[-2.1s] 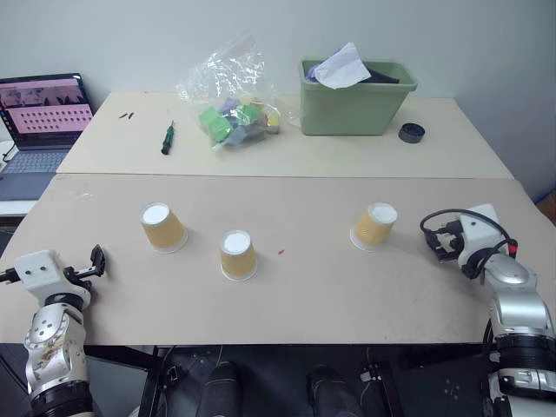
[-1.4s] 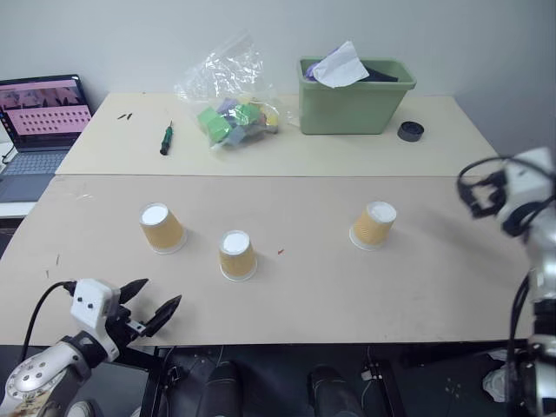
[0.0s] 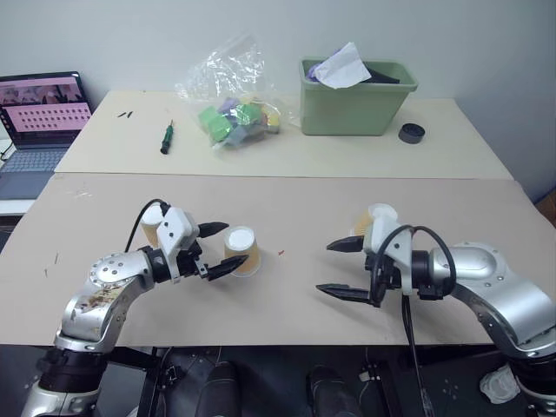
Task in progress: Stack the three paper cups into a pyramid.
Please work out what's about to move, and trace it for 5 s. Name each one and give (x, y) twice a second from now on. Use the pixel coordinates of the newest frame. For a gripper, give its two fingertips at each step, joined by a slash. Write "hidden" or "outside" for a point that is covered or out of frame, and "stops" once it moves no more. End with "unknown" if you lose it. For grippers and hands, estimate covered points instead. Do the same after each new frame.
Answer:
tan ribbed paper cup: (242, 252) (255, 252) (271, 252) (283, 246) stops
tan ribbed paper cup: (163, 228) (165, 228) (167, 227) (167, 227) (167, 227) hidden (167, 227) (171, 224) (173, 220) (173, 220) (187, 222)
left gripper: (229, 225)/(249, 256) (246, 227)/(264, 255) (264, 227)/(281, 252) (281, 222)/(295, 246) (281, 215)/(295, 250) (246, 155)/(279, 186) (154, 196)/(201, 206) (142, 215)/(187, 212) (147, 205)/(189, 203) (151, 203)/(186, 201) (173, 203)/(199, 205)
right gripper: (326, 248)/(315, 287) (327, 242)/(315, 281) (328, 239)/(314, 277) (332, 235)/(318, 274) (334, 234)/(320, 270) (328, 235)/(314, 273) (325, 243)/(314, 278) (323, 242)/(312, 278) (324, 241)/(312, 277) stops

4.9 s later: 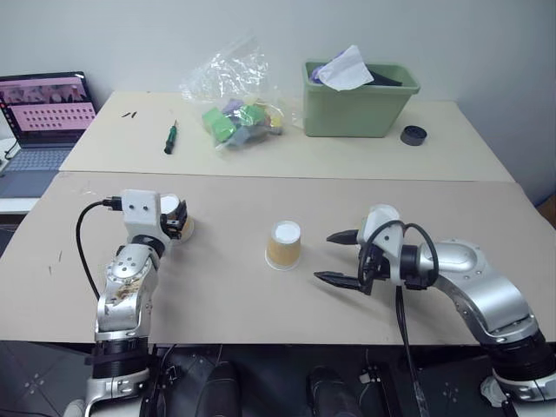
tan ribbed paper cup: (283, 246) (283, 246) (297, 251) stops
tan ribbed paper cup: (174, 219) (240, 235) (258, 247) (259, 252) stops
tan ribbed paper cup: (373, 227) (373, 227) (377, 229) (377, 229) (371, 227) (374, 228) (374, 227) (350, 183) (317, 157) (303, 179) (288, 201)
left gripper: (156, 202)/(184, 200) (238, 210)/(259, 228) (262, 222)/(279, 245) (241, 221)/(255, 255) (235, 200)/(249, 241) (245, 210)/(256, 251) (247, 208)/(259, 250) (248, 219)/(259, 260) (249, 228)/(259, 269) (245, 230)/(256, 272) (241, 232)/(254, 275)
right gripper: (326, 239)/(314, 274) (331, 240)/(317, 273) (341, 234)/(326, 267) (355, 237)/(340, 270) (414, 242)/(390, 264) (387, 208)/(361, 228) (387, 208)/(362, 228) (362, 160)/(342, 188) (330, 129)/(313, 169) (311, 152)/(299, 190) (292, 175)/(285, 212)

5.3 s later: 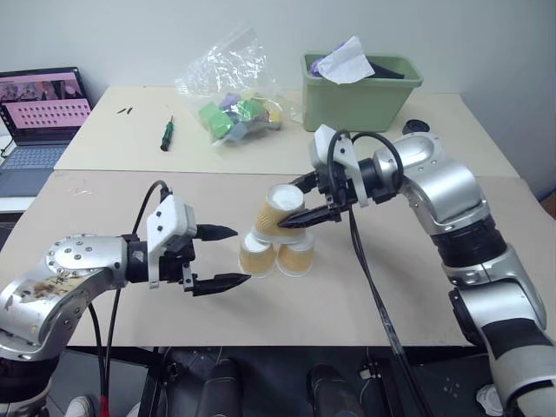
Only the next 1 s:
left gripper: (238, 234)/(252, 276) (230, 231)/(246, 271) (220, 228)/(239, 265)
right gripper: (281, 189)/(277, 225) (294, 137)/(289, 175) (310, 71)/(303, 110)

